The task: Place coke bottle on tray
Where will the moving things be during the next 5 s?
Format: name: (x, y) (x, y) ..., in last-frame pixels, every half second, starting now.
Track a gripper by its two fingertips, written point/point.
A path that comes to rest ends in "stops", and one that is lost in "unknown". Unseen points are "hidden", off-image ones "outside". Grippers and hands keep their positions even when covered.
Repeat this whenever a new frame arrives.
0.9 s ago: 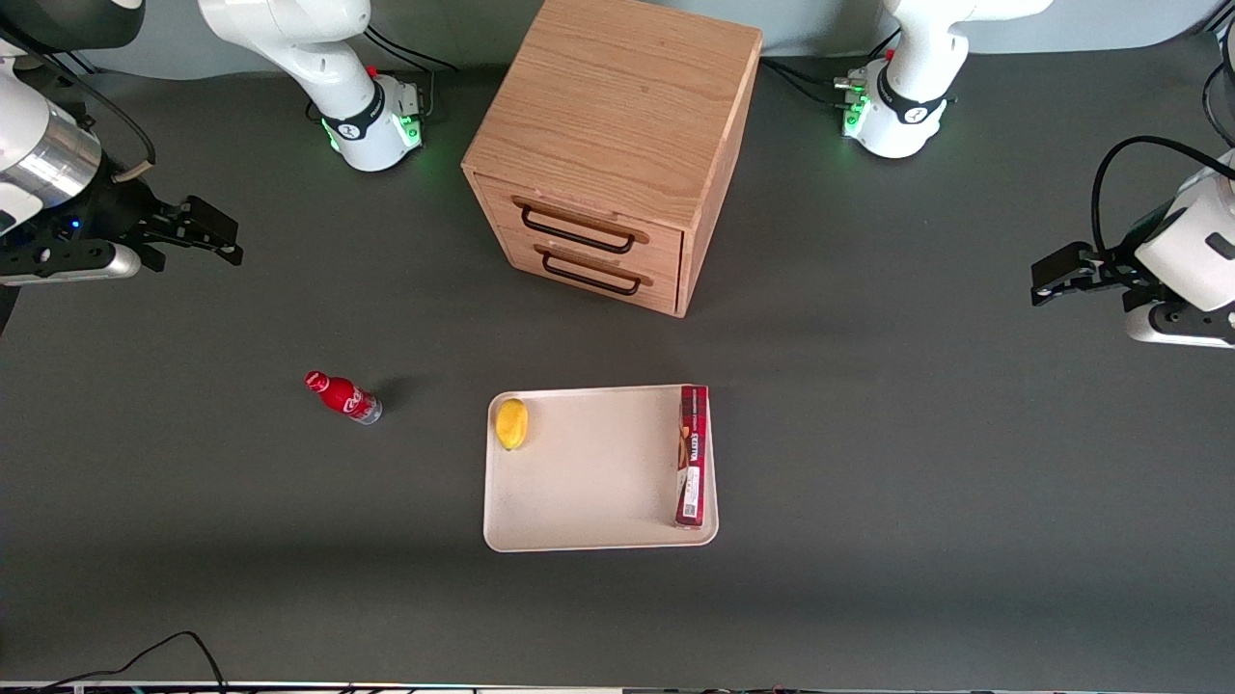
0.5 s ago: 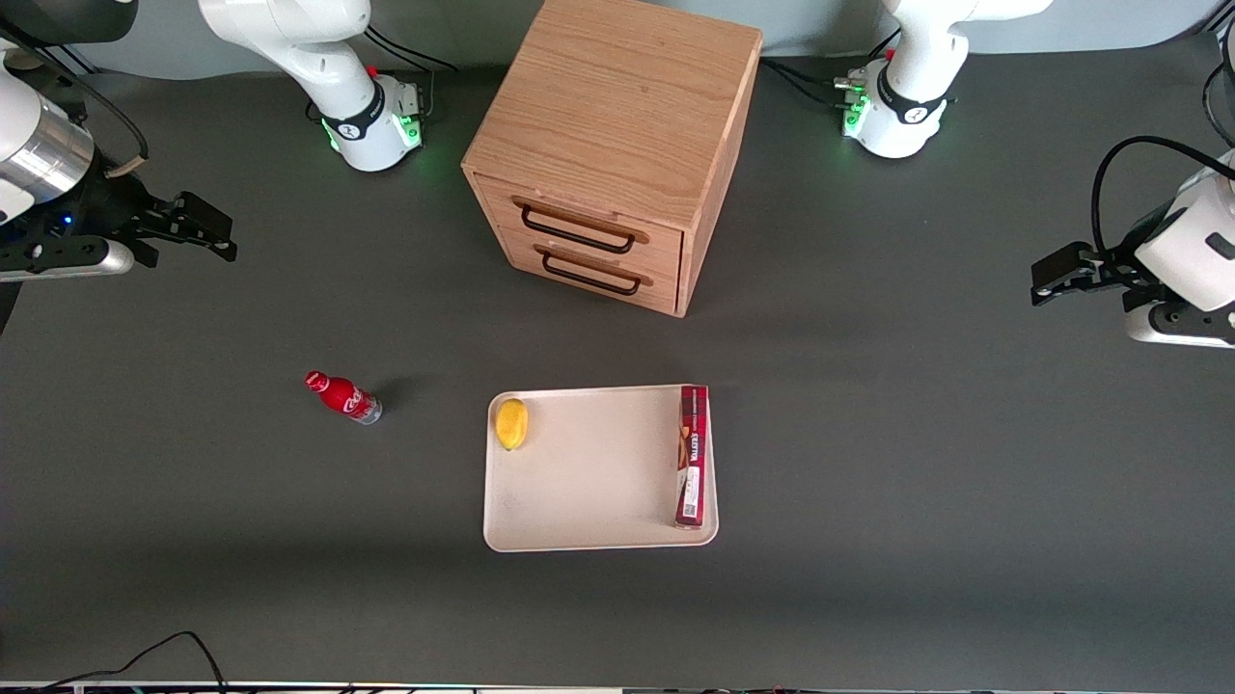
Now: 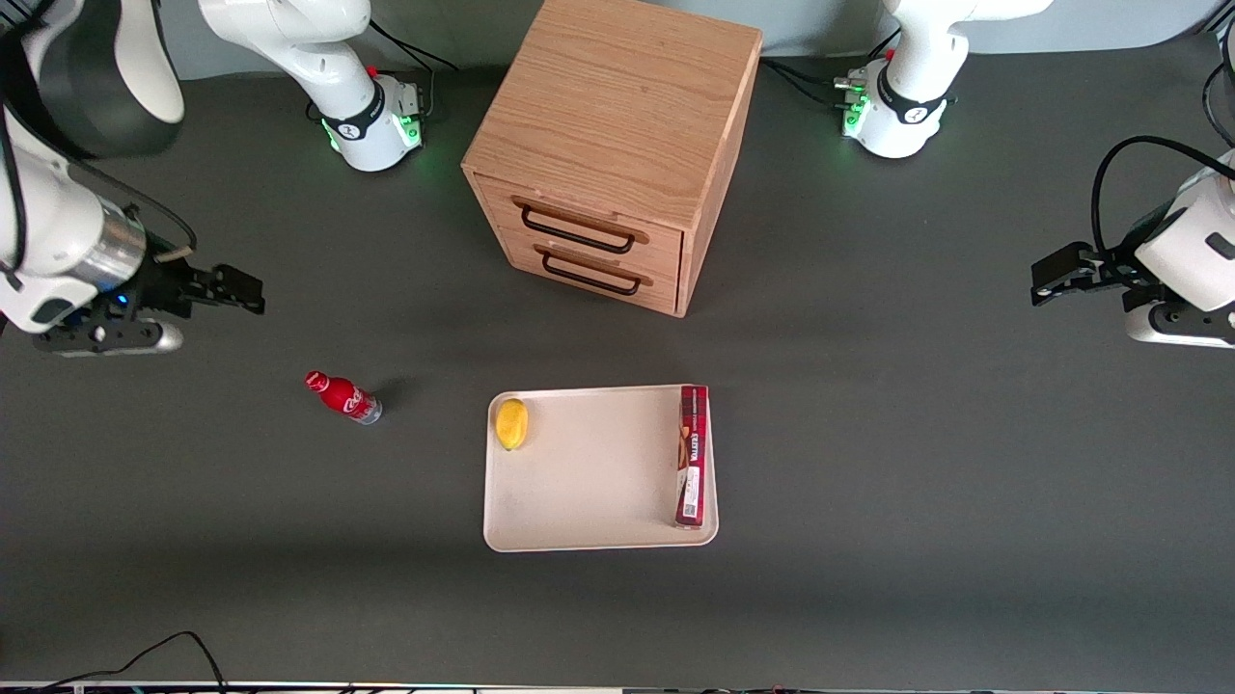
red coke bottle: (345, 397) (345, 397) (345, 397) (345, 397) (340, 394) (273, 339) (279, 333) (407, 409) (500, 471) (511, 487) (511, 493)
gripper: (194, 311)/(261, 307) (262, 365)/(319, 362) (297, 380)/(346, 377) (312, 389)/(333, 388) (305, 387)/(323, 386) (210, 321)/(233, 320) (195, 317)/(219, 317) (383, 395)/(406, 399) (463, 461)/(483, 466) (481, 477)/(500, 481) (484, 485)/(503, 489)

